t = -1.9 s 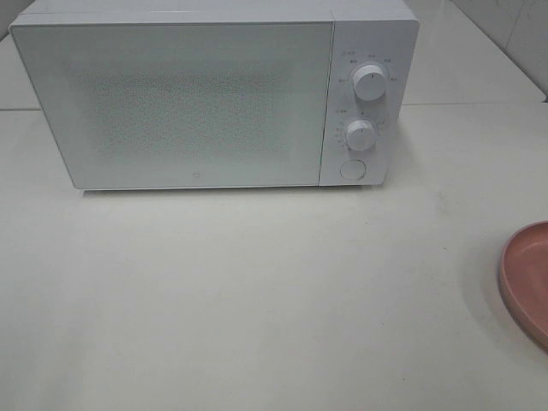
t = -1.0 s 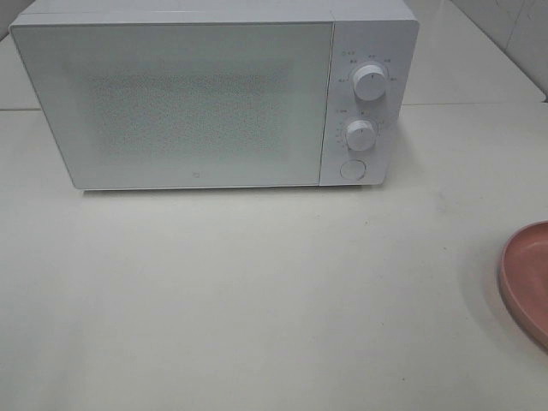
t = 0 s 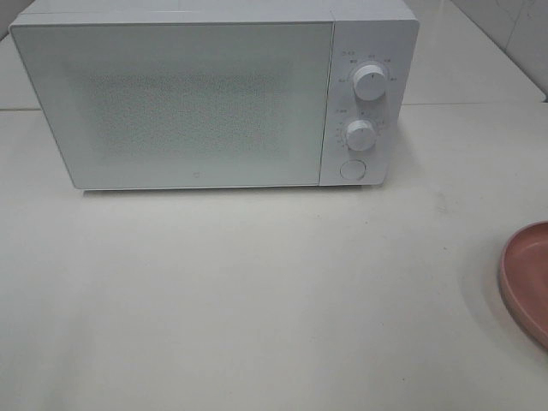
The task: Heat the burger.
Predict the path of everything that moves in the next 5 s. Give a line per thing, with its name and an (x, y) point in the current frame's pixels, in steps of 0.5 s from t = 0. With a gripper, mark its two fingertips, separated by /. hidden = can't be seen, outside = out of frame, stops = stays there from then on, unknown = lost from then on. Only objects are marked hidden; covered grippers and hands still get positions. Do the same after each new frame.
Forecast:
black robot gripper: outside (528, 126)/(532, 106) (493, 115)/(499, 96) (498, 126)/(506, 105) (438, 170)/(444, 153) (366, 180)/(371, 166) (364, 172)/(371, 159) (382, 188)/(386, 179) (387, 193)/(388, 184) (371, 196)/(371, 187) (357, 189)/(359, 181)

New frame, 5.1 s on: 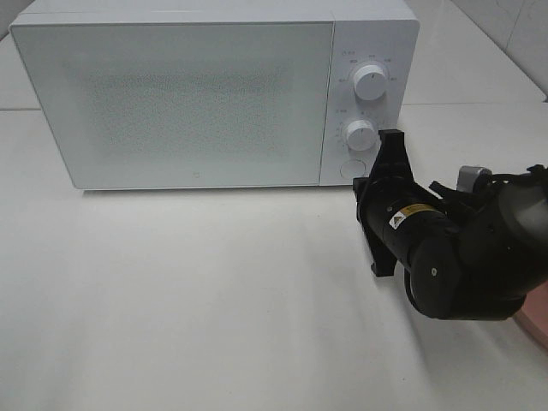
white microwave door: (184, 106) (184, 106) (184, 106) (184, 106) (184, 106) (181, 116) (158, 148) (114, 189) (88, 208) stops
black robot gripper: (355, 187)/(356, 180) (350, 178)/(352, 170) (346, 174)/(348, 167) (344, 173)/(346, 165) (345, 172)/(346, 165) (345, 170)/(347, 163) (346, 169)/(348, 162) (346, 169)/(348, 162) (347, 173)/(349, 165) (345, 189)/(349, 181) (350, 228)/(357, 220)

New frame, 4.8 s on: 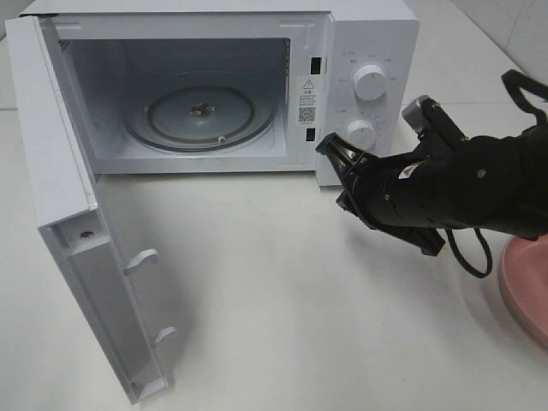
black robot gripper: (337, 203)/(343, 194) (370, 266)/(378, 260) (427, 294)/(438, 287) (498, 274)/(520, 266) (486, 279)/(524, 275) (482, 296)/(529, 284) (479, 311)/(534, 292) (478, 318)/(537, 302) (493, 320)/(535, 310) (511, 316)/(530, 308) (515, 315)/(530, 306)

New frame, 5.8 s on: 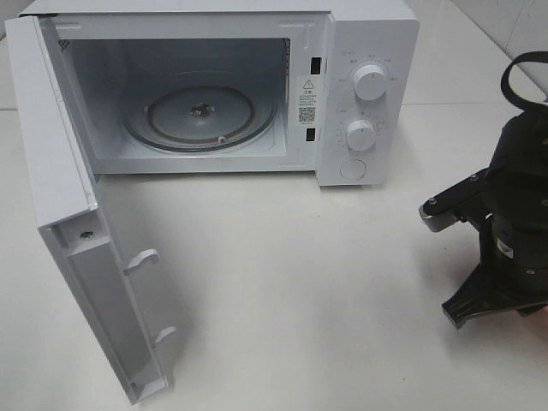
pink plate: (539, 274) hidden (522, 232) (488, 222) (445, 224) (398, 228) (344, 221) (312, 207) (293, 203) (279, 200) (269, 197)
burger: hidden hidden hidden (504, 182) (447, 182) (380, 184) (321, 174) (289, 160) (268, 161) (253, 162) (240, 161)
black robot gripper: (522, 313)/(531, 302) (527, 288)/(534, 276) (516, 262)/(522, 248) (501, 242)/(507, 226) (485, 222)/(492, 203) (433, 221)/(435, 202) (387, 205)/(387, 187) (362, 183)/(361, 165) (352, 173)/(350, 156) (342, 167)/(340, 151) (332, 164)/(330, 149)

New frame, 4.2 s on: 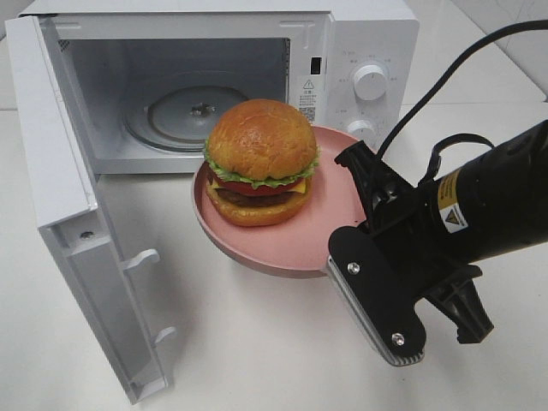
pink plate: (285, 201) (275, 198) (261, 194) (229, 179) (201, 158) (192, 143) (189, 125) (192, 111) (198, 96) (198, 101) (198, 106)
burger: (260, 162) (247, 161) (231, 159) (201, 145) (176, 126) (172, 113) (175, 96) (180, 83) (186, 70) (187, 74) (188, 79)
black robot gripper: (348, 169)/(346, 152) (338, 166)/(336, 150) (321, 161)/(319, 145) (276, 145)/(273, 130) (241, 126)/(238, 111) (225, 110)/(222, 96) (214, 94)/(212, 81) (212, 85)/(211, 73) (213, 75)/(212, 64) (213, 81)/(212, 70) (212, 86)/(211, 74)

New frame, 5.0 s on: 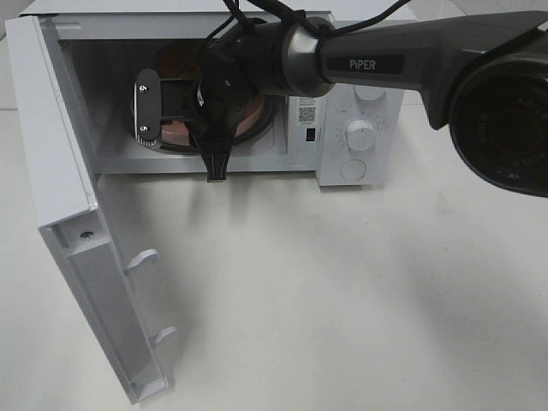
black robot gripper: (212, 86)/(211, 74) (197, 149)/(212, 72) (217, 170)/(235, 66) (249, 193)/(275, 63) (298, 220)/(363, 75) (403, 265)/(486, 146) outside outside outside outside outside

